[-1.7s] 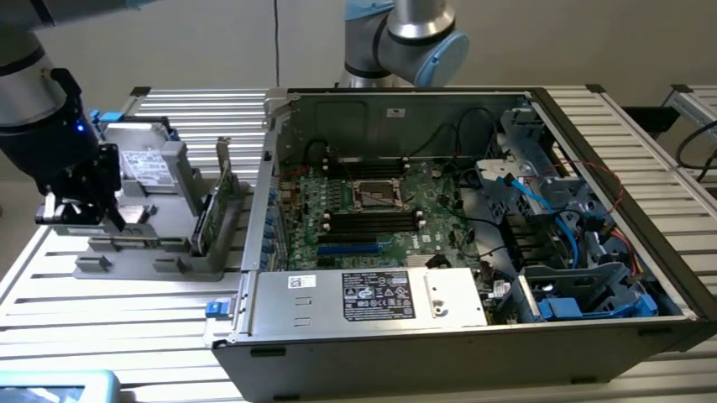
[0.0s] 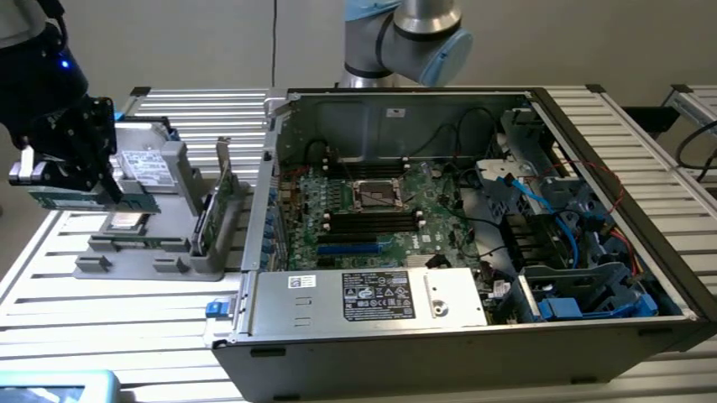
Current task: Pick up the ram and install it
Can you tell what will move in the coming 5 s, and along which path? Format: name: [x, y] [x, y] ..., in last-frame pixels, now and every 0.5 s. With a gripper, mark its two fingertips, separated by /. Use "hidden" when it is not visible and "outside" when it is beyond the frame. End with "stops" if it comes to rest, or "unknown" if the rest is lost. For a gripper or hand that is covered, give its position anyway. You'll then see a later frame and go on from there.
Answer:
green RAM stick: [94, 201] [98, 190] [102, 179] [114, 167] [135, 161] [158, 159] [183, 158] [208, 157] [233, 157] [258, 158] [283, 159]
gripper: [111, 198]/[110, 200] [113, 189]/[112, 191] [121, 176]/[120, 178] [135, 164]/[133, 166] [156, 157]/[155, 160] [180, 155]/[179, 157] [205, 154]/[204, 156] [230, 154]/[229, 156] [255, 155]/[254, 157] [280, 156]/[279, 158] [304, 157]/[304, 159]

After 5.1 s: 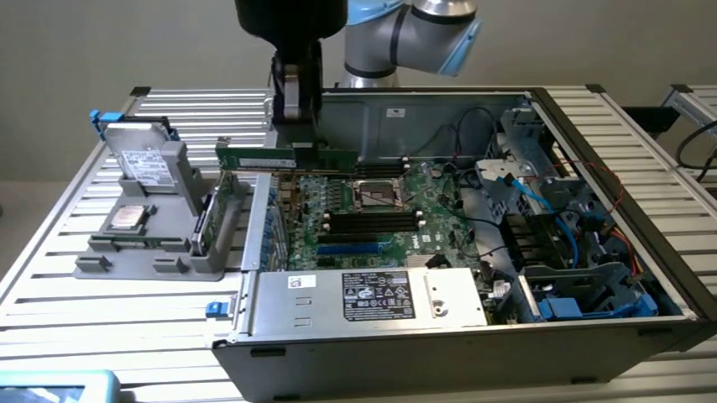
green RAM stick: [288, 159] [308, 160] [328, 162] [347, 163] [356, 163] [364, 161] [372, 156] [375, 151] [378, 146] [381, 141] [383, 138]
gripper: [309, 158]/[308, 160] [333, 160]/[333, 162] [355, 162]/[355, 164] [368, 162]/[368, 164] [375, 161]/[375, 163] [385, 158]/[386, 160] [390, 152]/[391, 154] [393, 146]/[393, 148] [396, 140]/[396, 142] stops

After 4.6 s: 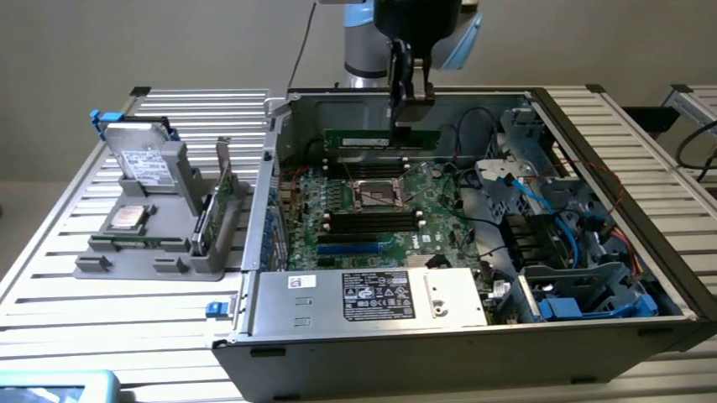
green RAM stick: [382, 140] [383, 138] [384, 136] [385, 134] [385, 134] [384, 136] [383, 138] [383, 142] [382, 146] [381, 150] [381, 155]
gripper: [398, 137]/[399, 138] [398, 136]/[399, 137] [398, 133]/[398, 134] [400, 130]/[400, 131] [400, 131]/[401, 133] [399, 134]/[400, 135] [398, 136]/[399, 137] [397, 138]/[398, 140] [397, 143]/[397, 144] [396, 147]/[397, 149] [395, 153]/[396, 154]

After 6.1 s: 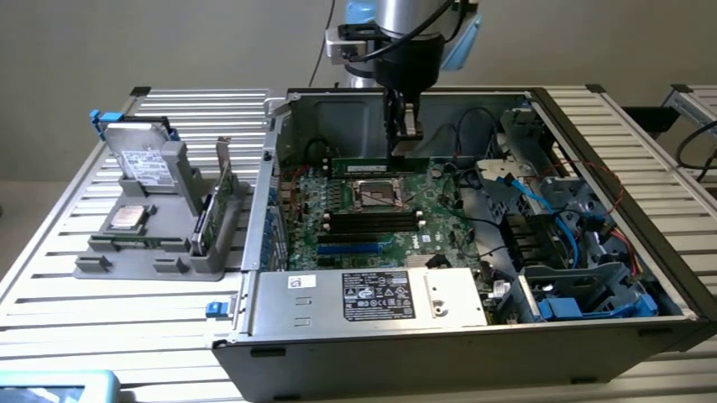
green RAM stick: [380, 167] [379, 171] [378, 175] [378, 179] [377, 183] [376, 187] [376, 190] [376, 193] [376, 196] [376, 199] [375, 201]
gripper: [394, 164]/[394, 165] [393, 169]/[394, 170] [393, 173]/[393, 175] [391, 178]/[391, 179] [390, 182]/[390, 183] [390, 185]/[390, 186] [389, 188]/[390, 189] [389, 190]/[390, 192] [389, 194]/[390, 196] stops

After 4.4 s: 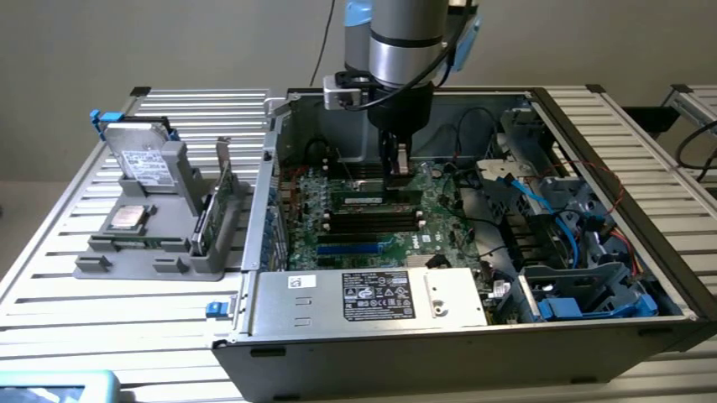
green RAM stick: [376, 198] [375, 201] [375, 203] [375, 205] [375, 206] [375, 208] [375, 209] stops
gripper: [389, 196]/[389, 197] [388, 199]/[389, 200] [388, 200]/[389, 202] [388, 202]/[388, 203] [388, 205]/[389, 206] [388, 207]/[388, 208] [388, 208]/[388, 209] stops

